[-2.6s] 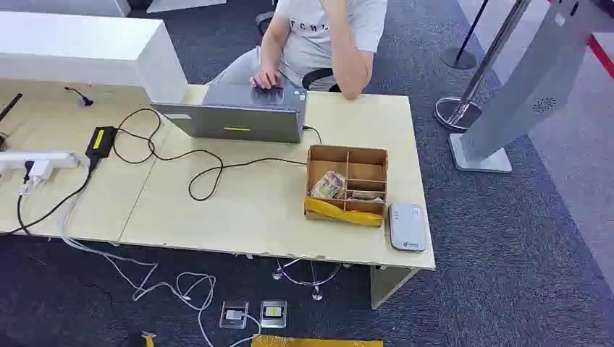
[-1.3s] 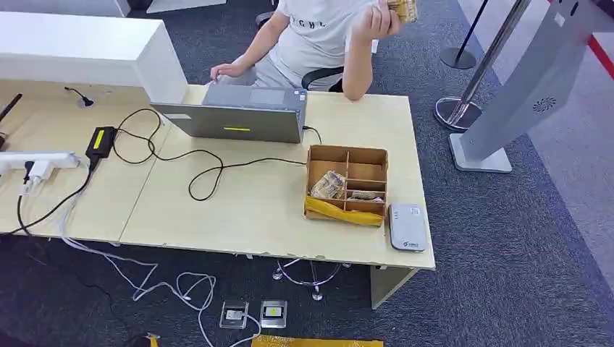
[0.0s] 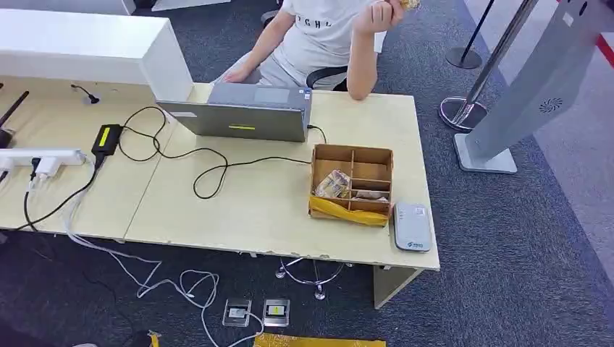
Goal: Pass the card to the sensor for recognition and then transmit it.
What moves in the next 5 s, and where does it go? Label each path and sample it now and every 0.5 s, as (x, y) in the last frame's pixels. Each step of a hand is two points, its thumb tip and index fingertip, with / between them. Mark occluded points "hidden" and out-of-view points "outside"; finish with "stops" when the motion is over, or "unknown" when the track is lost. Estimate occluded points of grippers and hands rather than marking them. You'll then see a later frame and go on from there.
right robot hand: outside (513, 133)/(546, 79) (484, 139)/(511, 84) (468, 135)/(488, 78) (462, 126)/(478, 67) (460, 128)/(475, 69) (459, 132)/(472, 74) (465, 139)/(480, 87) (503, 158)/(531, 128) (541, 177)/(583, 169) (540, 256)/(588, 239)

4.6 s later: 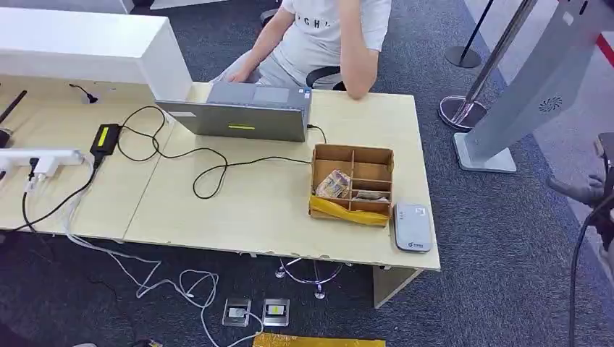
gold card: hidden hidden hidden hidden hidden hidden (400, 40) (390, 28) (378, 36) (403, 42) (425, 44)
right robot hand: (549, 181)/(593, 177) (538, 275)/(586, 255) outside outside outside outside outside outside outside outside outside
human hand on the left: (237, 81)/(226, 87) (237, 81)/(226, 87) (235, 81)/(223, 86) (253, 84)/(241, 89) (258, 84)/(246, 90) stops
human hand on the right: outside outside outside outside outside outside (389, 37)/(398, 47) (385, 31)/(386, 38) (385, 39)/(377, 48) (400, 45)/(397, 53) (413, 46)/(416, 53)

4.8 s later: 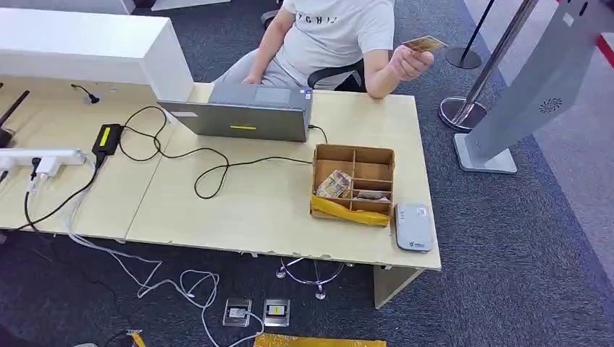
gold card: (424, 44) (430, 51) (455, 87) (456, 121) (453, 132) (455, 130) hidden (460, 120) hidden (455, 168) (444, 173)
right robot hand: outside outside (493, 123)/(525, 64) (455, 136)/(479, 81) (447, 137)/(466, 99) (449, 130)/(460, 104) (451, 121)/(455, 104) (454, 127)/(459, 115) (477, 151)/(483, 143) (459, 167)/(464, 157) (442, 178)/(447, 167)
human hand on the left: (258, 83)/(247, 89) (258, 83)/(247, 89) (258, 83)/(247, 89) (258, 83)/(247, 89) (258, 83)/(247, 89) (258, 83)/(247, 89) (258, 83)/(247, 89) (258, 83)/(247, 89) (261, 86)/(250, 94) (266, 92)/(257, 99) (268, 93)/(259, 101)
human hand on the right: (413, 46)/(416, 54) (419, 51)/(420, 58) (450, 83)/(445, 91) (454, 112)/(443, 118) (448, 118)/(438, 127) (447, 114)/(437, 122) (446, 105)/(437, 114) (309, 54)/(310, 61) (310, 89)/(313, 96) (309, 86)/(310, 93) (307, 85)/(309, 92)

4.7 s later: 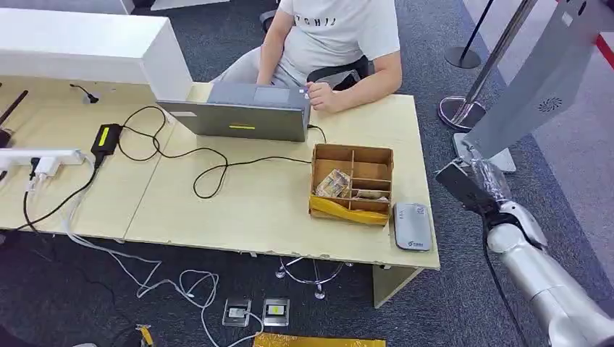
gold card: (455, 168) (437, 177) (430, 184) (427, 194) (421, 204) (417, 212) (423, 217) (438, 220) (446, 203) (467, 120) (458, 90)
right robot hand: (452, 173)/(457, 162) (436, 182)/(440, 170) (430, 188)/(435, 176) (429, 197)/(433, 186) (425, 207)/(428, 196) (422, 215)/(424, 203) (428, 218)/(433, 207) (440, 222)/(445, 210) (446, 207)/(450, 196) (464, 128)/(469, 114) (452, 101)/(460, 86)
human hand on the right: (308, 84)/(309, 92) (306, 85)/(308, 93) (304, 85)/(307, 92) (304, 84)/(307, 92) (304, 84)/(307, 92) (304, 84)/(307, 92) (304, 84)/(307, 92) (304, 83)/(307, 91) (312, 81)/(314, 89) (353, 71)/(348, 80) (430, 77)/(422, 93)

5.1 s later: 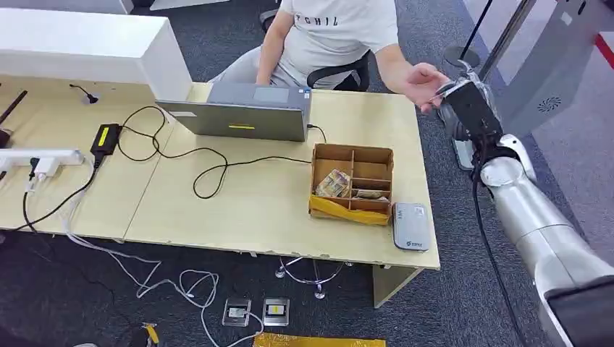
gold card: (455, 87) (435, 104) hidden hidden (339, 106) hidden hidden hidden hidden hidden (342, 107)
right robot hand: (448, 98)/(457, 83) (436, 109)/(441, 96) (422, 118)/(440, 89) (408, 130)/(436, 87) (398, 158)/(426, 106) (393, 190)/(420, 139) (390, 215)/(413, 168) (377, 222)/(396, 176) (371, 213)/(389, 165) (367, 206)/(386, 158) (362, 203)/(376, 156)
human hand on the left: (268, 94)/(258, 102) (269, 94)/(259, 102) (268, 94)/(259, 102) (268, 94)/(258, 102) (268, 94)/(258, 102) (268, 94)/(258, 102) (267, 94)/(258, 102) (276, 89)/(266, 98) (288, 88)/(279, 97) (287, 88)/(279, 97) (342, 80)/(336, 88)
human hand on the right: (447, 80)/(438, 97) (426, 92)/(419, 110) (375, 96)/(375, 109) (334, 101)/(339, 109) (330, 111)/(333, 119) (326, 117)/(330, 124) (326, 118)/(330, 125) (325, 115)/(329, 122) stops

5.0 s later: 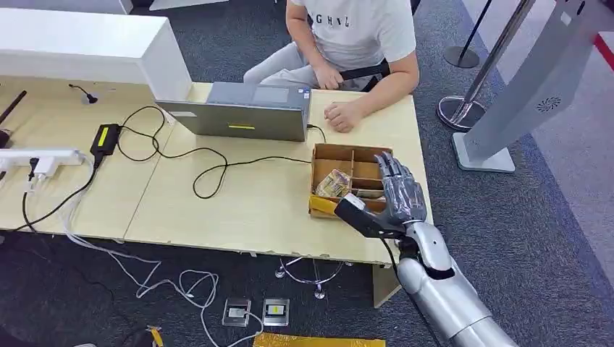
right robot hand: (362, 203)/(376, 156) (361, 201)/(373, 156) (368, 201)/(379, 154) (370, 200)/(380, 155) (369, 200)/(378, 158) (368, 200)/(377, 158) (372, 196)/(378, 170) (375, 193)/(377, 179) (374, 194)/(376, 179) stops
human hand on the left: (342, 80)/(336, 88) (306, 70)/(299, 79) (281, 65)/(273, 72) (271, 68)/(262, 75) (271, 75)/(261, 82) (271, 75)/(260, 82) (269, 75)/(259, 82) (266, 75)/(254, 80) (261, 75)/(248, 75) (257, 76)/(241, 71) (269, 81)/(256, 83)
human hand on the right: (325, 111)/(329, 119) (327, 111)/(331, 118) (326, 112)/(330, 119) (325, 113)/(329, 119) (323, 114)/(327, 121) (320, 117)/(325, 123) (316, 99)/(320, 111) (312, 87)/(316, 104) (311, 87)/(315, 104) stops

